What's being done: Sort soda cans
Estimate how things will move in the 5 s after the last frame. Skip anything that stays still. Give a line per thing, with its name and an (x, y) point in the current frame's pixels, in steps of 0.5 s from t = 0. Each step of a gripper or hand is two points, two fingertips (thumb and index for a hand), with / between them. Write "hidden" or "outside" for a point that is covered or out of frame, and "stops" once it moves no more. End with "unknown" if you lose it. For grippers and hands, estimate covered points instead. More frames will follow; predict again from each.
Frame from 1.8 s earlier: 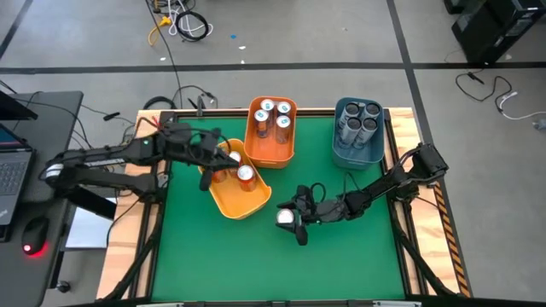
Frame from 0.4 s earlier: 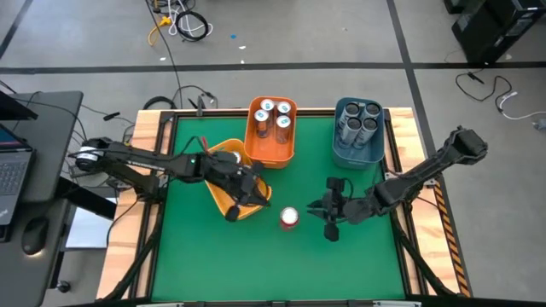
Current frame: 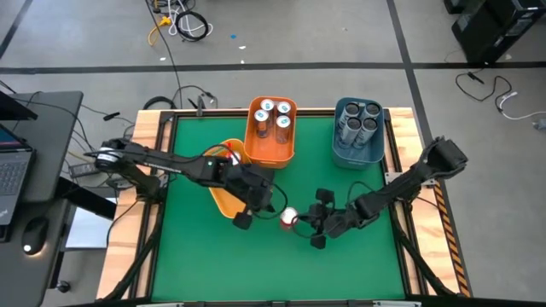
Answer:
red soda can: (288, 219) (281, 220) (279, 220) (279, 221) (280, 221) (275, 214) (248, 190) (229, 181) stops
robot's left gripper: (273, 211)/(273, 211) (275, 212)/(273, 217) (280, 205)/(277, 223) (284, 211)/(280, 232) (284, 214)/(279, 233) (283, 205)/(279, 223) (248, 167)/(252, 186) (221, 171)/(229, 186) stops
robot's right gripper: (299, 218)/(299, 217) (290, 223)/(290, 223) stops

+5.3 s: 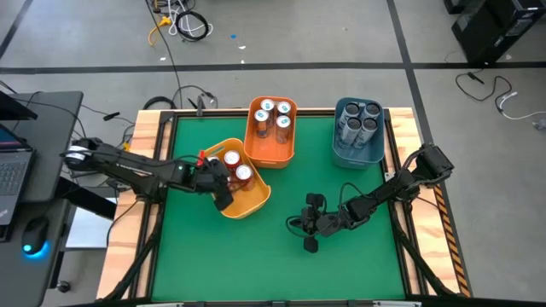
red soda can: (226, 184) (226, 184) (226, 184) (225, 184) (224, 182) (220, 174) (221, 173) (220, 170) (216, 168) (213, 166) (212, 165)
red soda can: (245, 177) (245, 177) (245, 177) (245, 177) (243, 175) (239, 169) (239, 167) (238, 166) (235, 166) stops
red soda can: (233, 162) (233, 162) (233, 162) (233, 162) (232, 161) (229, 155) (229, 153) (228, 151) stops
red soda can: (214, 167) (214, 167) (214, 167) (214, 167) (213, 165) (210, 157) (210, 155) (210, 153) (209, 150) stops
yellow plastic bin: (234, 178) (234, 178) (234, 178) (233, 178) (231, 177) (227, 170) (227, 168) (226, 167) (223, 165) stops
robot's left gripper: (222, 174)/(232, 191) (224, 172)/(234, 190) (231, 168)/(237, 186) (246, 219)/(246, 221) (244, 226)/(244, 226) (229, 211)/(229, 211) (228, 217)/(228, 217) (243, 219)/(243, 219) (238, 217)/(238, 217) (226, 205)/(226, 205) (225, 203)/(225, 203)
robot's right gripper: (290, 224)/(290, 224) (290, 224)/(290, 224) (280, 212)/(280, 212) (276, 192)/(276, 192) (264, 195)/(264, 195) (257, 202)/(257, 202) (262, 192)/(262, 192) (261, 181)/(261, 181) (257, 186)/(257, 186) (264, 184)/(264, 184) (317, 156)/(319, 153)

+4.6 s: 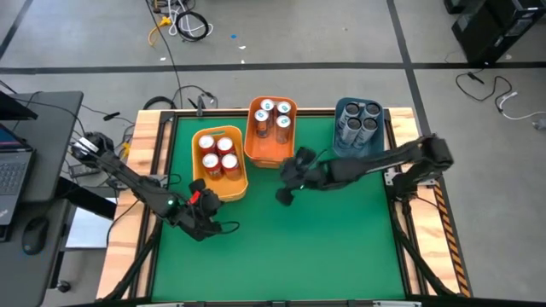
red soda can: (212, 165) (212, 165) (212, 165) (212, 165) (212, 165) (212, 165) (212, 165) (212, 165) (212, 165) (211, 160) (212, 148)
red soda can: (231, 166) (231, 166) (231, 166) (231, 166) (231, 166) (231, 166) (231, 166) (231, 166) (231, 166) (229, 163) (230, 151)
red soda can: (226, 149) (226, 149) (226, 149) (226, 149) (226, 149) (226, 149) (226, 149) (226, 149) (226, 149) (226, 146) (227, 134)
red soda can: (208, 147) (208, 147) (208, 147) (208, 147) (208, 147) (208, 147) (208, 147) (208, 147) (208, 147) (209, 141) (211, 130)
yellow plastic bin: (219, 164) (219, 164) (219, 164) (219, 164) (219, 164) (219, 164) (219, 164) (219, 164) (219, 164) (217, 159) (218, 148)
blue plastic bin: (358, 133) (358, 133) (358, 133) (358, 133) (349, 135) (338, 137) (328, 136) (319, 137) stops
silver can with black top: (349, 116) (349, 116) (349, 116) (349, 116) (340, 117) (330, 119) (321, 119) (309, 120) stops
silver can with black top: (369, 116) (369, 116) (369, 116) (369, 116) (360, 118) (350, 120) (340, 119) (328, 119) stops
silver can with black top: (350, 132) (350, 132) (350, 132) (350, 132) (341, 133) (331, 134) (320, 135) (311, 136) stops
silver can with black top: (365, 133) (365, 133) (365, 133) (365, 133) (356, 134) (345, 135) (335, 135) (326, 135) stops
robot's left gripper: (224, 203)/(224, 203) (226, 205)/(226, 205) (226, 205)/(226, 205) (226, 205)/(226, 205) (226, 205)/(226, 205) (226, 205)/(226, 205) (226, 205)/(226, 205) (226, 205)/(226, 205) (229, 215)/(229, 215) (217, 198)/(217, 198) (213, 177)/(213, 177)
robot's right gripper: (274, 175)/(274, 175) (324, 157)/(327, 152) (336, 160)/(342, 152) (336, 159)/(338, 155) (326, 158)/(326, 157) (313, 157)/(313, 156) (301, 160)/(301, 160) (296, 164)/(296, 164) (295, 162)/(297, 157) (291, 165)/(294, 153) (291, 166)/(294, 154)

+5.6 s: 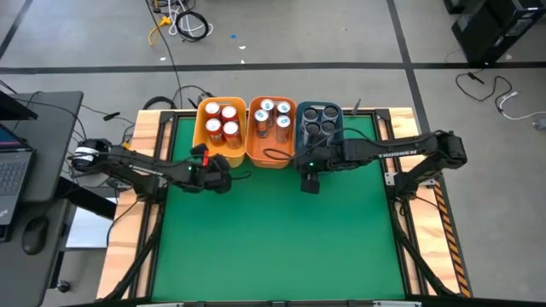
robot's left gripper: (221, 157)/(221, 157) (221, 156)/(221, 156) (218, 155)/(218, 155) (220, 158)/(220, 158) (220, 159)/(220, 159) (228, 167)/(228, 167) (225, 165)/(225, 165) (222, 167)/(222, 167) (216, 169)/(216, 169) (213, 163)/(213, 164) (212, 161)/(212, 161)
robot's right gripper: (297, 172)/(299, 160) (304, 167)/(307, 154) (304, 170)/(307, 158) (303, 170)/(306, 158) (303, 171)/(304, 158) (297, 178)/(297, 178) (326, 175)/(326, 175) (341, 173)/(341, 173) (339, 166)/(339, 166) (339, 160)/(339, 160) (339, 157)/(339, 157)

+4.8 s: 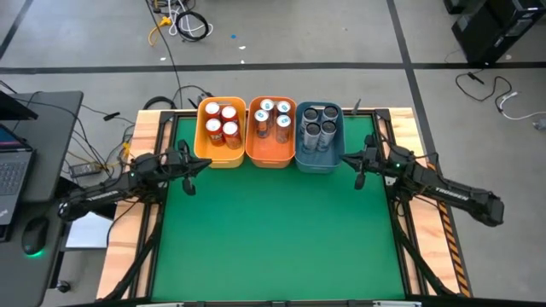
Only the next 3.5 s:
human hand: outside outside outside outside outside (6, 256)/(15, 238) (10, 245)/(23, 227) (12, 243)/(26, 225)

